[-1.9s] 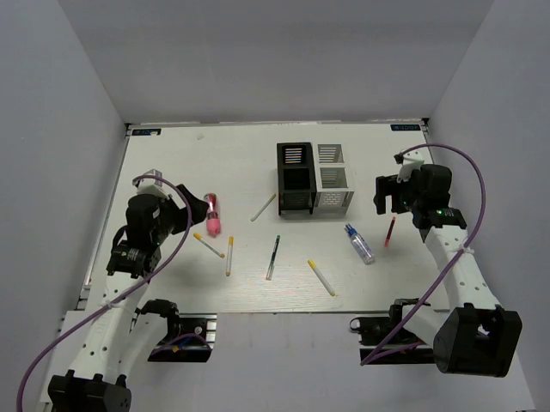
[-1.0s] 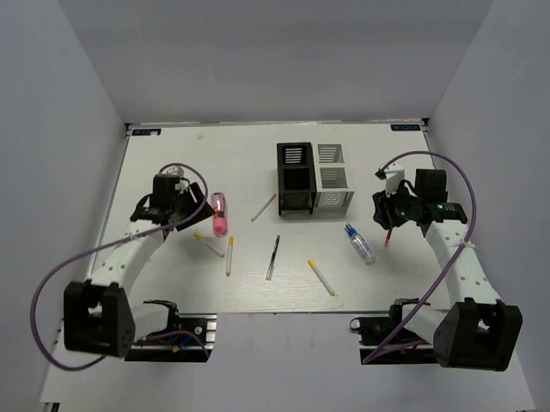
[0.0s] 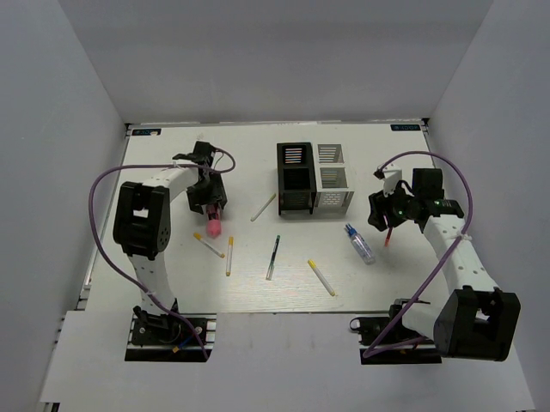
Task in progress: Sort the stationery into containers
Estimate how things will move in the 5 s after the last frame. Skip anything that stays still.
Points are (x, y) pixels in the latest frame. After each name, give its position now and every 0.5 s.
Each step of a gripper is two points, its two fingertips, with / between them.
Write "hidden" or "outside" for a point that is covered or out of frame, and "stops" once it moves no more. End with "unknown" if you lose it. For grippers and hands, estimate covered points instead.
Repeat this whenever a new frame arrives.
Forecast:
pink-capped tube: (213, 215) (217, 210) (264, 147) (289, 133) (292, 147) (292, 154) stops
clear bottle with blue cap: (360, 245) (360, 245) (360, 245) (360, 245) (360, 245) (360, 245) (360, 243) (359, 240) (346, 211) (328, 150) (328, 131)
robot's left gripper: (203, 212)/(222, 208) (212, 204)/(226, 201) (263, 136)/(275, 136) (287, 122)/(300, 123) (293, 131)/(309, 134) (285, 131)/(306, 134) (223, 184)/(251, 179) (208, 236)/(234, 228) (223, 226)/(247, 224) (237, 220)/(259, 221) (240, 222)/(261, 223)
robot's right gripper: (369, 221)/(382, 213) (374, 218)/(374, 218) (370, 219)/(370, 219) (369, 222)/(369, 222) (366, 226)/(374, 220) (361, 234)/(372, 226) (355, 246)/(365, 239) (356, 245)/(363, 240) (346, 224)/(349, 215) (321, 147)/(326, 140) (321, 132)/(325, 127)

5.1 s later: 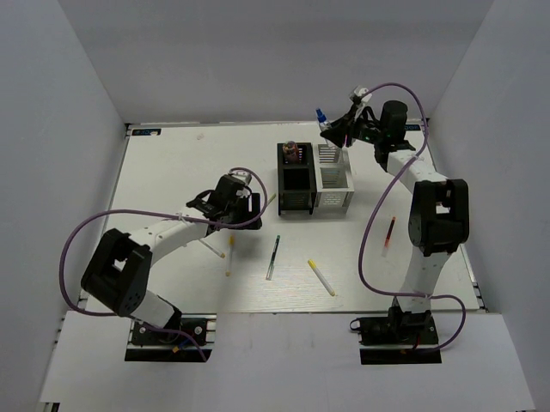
clear bottle with blue cap: (328, 130) (332, 152) stops
white marker with pale yellow cap: (263, 208) (263, 208) (263, 208) (261, 208) (259, 203) (273, 171) (293, 160) (298, 165) (297, 190) stops
robot's left gripper: (240, 223)/(261, 224) (248, 212)/(268, 214) (254, 209)/(268, 212) (258, 206)/(263, 207) (250, 213)/(253, 214) (255, 184)/(258, 185) (292, 161)/(294, 162) (295, 165)/(301, 167) (289, 166)/(300, 170) (222, 204)/(247, 200) (213, 235)/(238, 226)
robot's right gripper: (321, 132)/(325, 127) (322, 141)/(328, 133) (334, 141)/(335, 139) (345, 157)/(346, 155) (350, 164)/(352, 162) (352, 176)/(352, 176) (352, 198)/(352, 198) (347, 217)/(351, 207) (332, 243)/(335, 228) (312, 271)/(316, 257) (309, 268)/(315, 257)

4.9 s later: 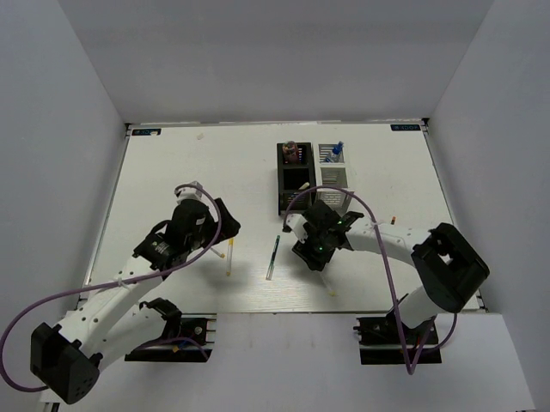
white marker with bright yellow cap: (321, 277) (323, 278) (328, 277) (304, 221) (293, 173) (292, 164) (296, 186) (295, 192) stops
white marker with orange-yellow cap: (209, 245) (209, 245) (209, 245) (209, 245) (209, 245) (209, 245) (209, 245) (209, 245) (207, 245) (221, 210) (270, 160)
robot's left gripper: (213, 233)/(238, 224) (212, 235)/(237, 226) (218, 234)/(243, 226) (220, 239)/(245, 231) (209, 244)/(233, 230) (207, 250)/(230, 234) (200, 248)/(220, 231) (198, 247)/(209, 236) (203, 243)/(205, 241) (215, 210)/(217, 208) (273, 150)/(274, 150)
robot's right gripper: (311, 268)/(317, 257) (308, 267)/(313, 260) (314, 267)/(314, 267) (288, 218)/(288, 218) (280, 147)/(280, 147) (284, 151)/(284, 151) (287, 162)/(294, 149) (317, 167)/(318, 166) (318, 200)/(330, 179) (320, 216)/(329, 196) (325, 215)/(325, 215)

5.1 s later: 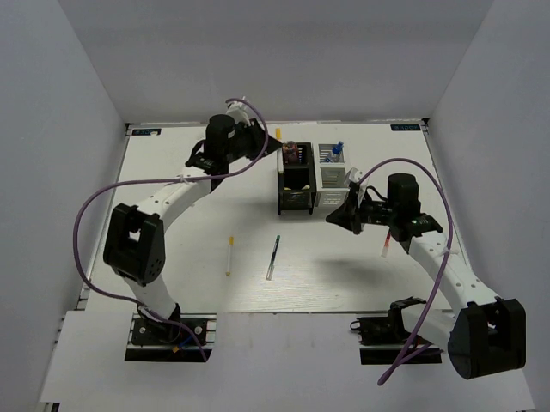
white marker with orange-yellow cap: (279, 151) (299, 165) (302, 182) (302, 181) (302, 181) (302, 181) (302, 181) (302, 181) (302, 181) hidden (302, 181)
white marker with orange-yellow cap: (229, 256) (229, 256) (229, 256) (229, 256) (229, 256) (229, 256) (229, 256) (234, 256) (241, 255) (245, 226) (262, 175)
robot's left gripper: (278, 145)/(280, 144) (299, 157)/(301, 157) (293, 159)/(307, 162) (242, 167)/(268, 170) (192, 223)/(216, 216) (175, 235)/(200, 226) (170, 240)/(195, 230) (168, 239)/(192, 229) (168, 240)/(193, 230) (179, 237)/(202, 229) (198, 232)/(221, 225)
robot's right gripper: (326, 218)/(326, 218) (326, 223)/(327, 222) (322, 239)/(327, 220) (295, 242)/(296, 236) (243, 253)/(249, 244) (220, 256)/(234, 247) (223, 248)/(236, 241) (231, 251)/(239, 245) (235, 252)/(236, 250) (236, 235)/(238, 233) (254, 169)/(255, 168)

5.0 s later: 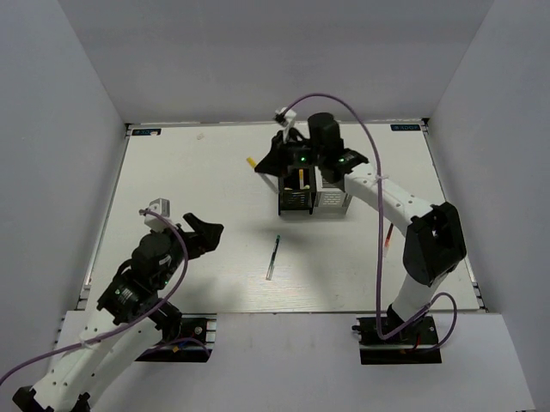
white marker with orange-yellow cap: (262, 175) (273, 179) (285, 183) (295, 187) (295, 187) (295, 187) (295, 185) (296, 185) (296, 185) hidden hidden
green pen: (273, 257) (273, 257) (273, 257) (273, 257) (273, 257) (273, 257) (273, 257) (269, 257) (266, 258) hidden (350, 159)
robot's left gripper: (198, 232)/(221, 225) (223, 236)/(246, 230) (229, 236)/(252, 230) (236, 239)/(259, 234) (255, 229)/(268, 228) (267, 243)/(282, 245) (272, 241)/(282, 243) (265, 252)/(272, 253) (267, 256)/(268, 256) (310, 190)/(311, 190) (348, 165)/(349, 166)
robot's right gripper: (254, 169)/(255, 168) (277, 159)/(277, 158) (282, 164)/(283, 163) (286, 166)/(287, 161) (327, 137)/(327, 137) (380, 184)/(388, 183) (388, 193)/(397, 193) (387, 196)/(396, 196) (383, 200)/(397, 200) (378, 212)/(394, 211) (378, 222)/(394, 221)

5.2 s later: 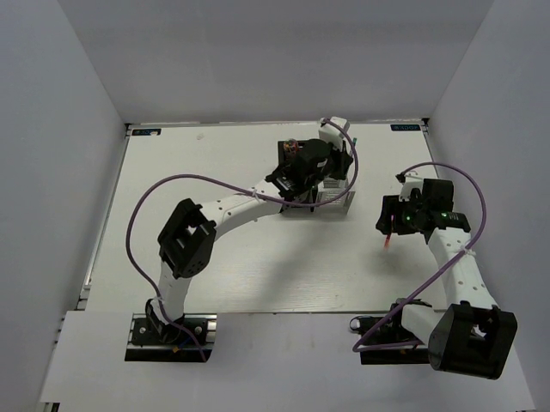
green pen: (350, 159) (344, 169) (340, 176) stops
red pen: (388, 236) (388, 236) (388, 236) (388, 236) (390, 236) (393, 237) (386, 216) (368, 154) (333, 154) (328, 178) (329, 182)
robot's left gripper: (349, 157)/(350, 157) (341, 159)/(342, 159) (324, 157)/(348, 164) (270, 171)/(298, 181) (232, 227)/(258, 228) (227, 232)/(253, 231) (223, 234)/(250, 233) (226, 234)/(252, 234) (225, 235)/(251, 233) (226, 238)/(251, 236) (230, 234)/(256, 233)
robot's right gripper: (377, 226)/(394, 224) (377, 229)/(393, 227) (378, 232)/(394, 231) (385, 237)/(400, 238) (387, 231)/(399, 233) (392, 233)/(396, 234) (385, 217)/(385, 217) (362, 143)/(362, 142) (331, 145)/(331, 145) (327, 164)/(334, 157) (343, 164)/(363, 153)

